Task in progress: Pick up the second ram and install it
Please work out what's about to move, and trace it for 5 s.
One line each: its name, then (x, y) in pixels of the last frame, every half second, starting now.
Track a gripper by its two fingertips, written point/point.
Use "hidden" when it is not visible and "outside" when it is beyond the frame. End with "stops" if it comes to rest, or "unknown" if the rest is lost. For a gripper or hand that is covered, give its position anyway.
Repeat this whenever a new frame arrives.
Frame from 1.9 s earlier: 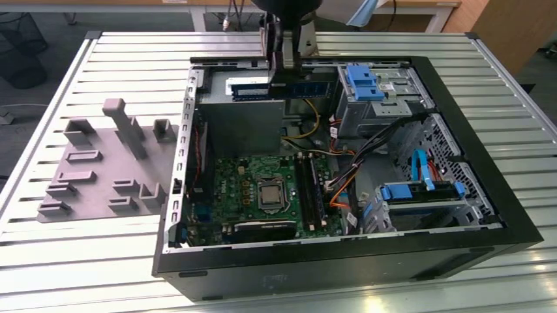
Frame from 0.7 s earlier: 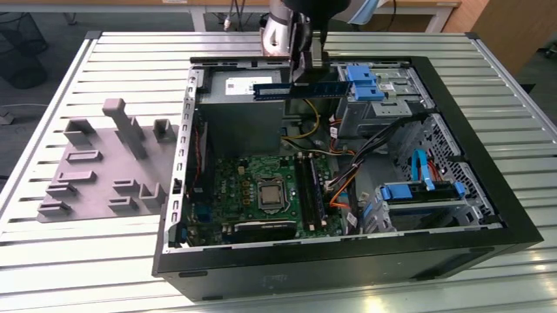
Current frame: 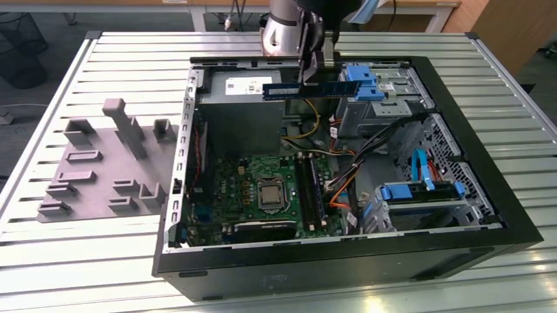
blue RAM stick: (312, 90) (312, 90) (318, 90) (325, 90) (328, 90) (331, 90) (333, 90) (336, 90) (339, 90) (342, 90) (345, 90)
gripper: (303, 102)/(304, 105) (304, 102)/(305, 104) (305, 102)/(305, 104) (315, 102)/(316, 104) (318, 102)/(319, 104) (322, 102)/(323, 104) (323, 102)/(323, 104) (323, 102)/(323, 104) (329, 101)/(330, 104) (332, 101)/(333, 104) (336, 101)/(337, 103)

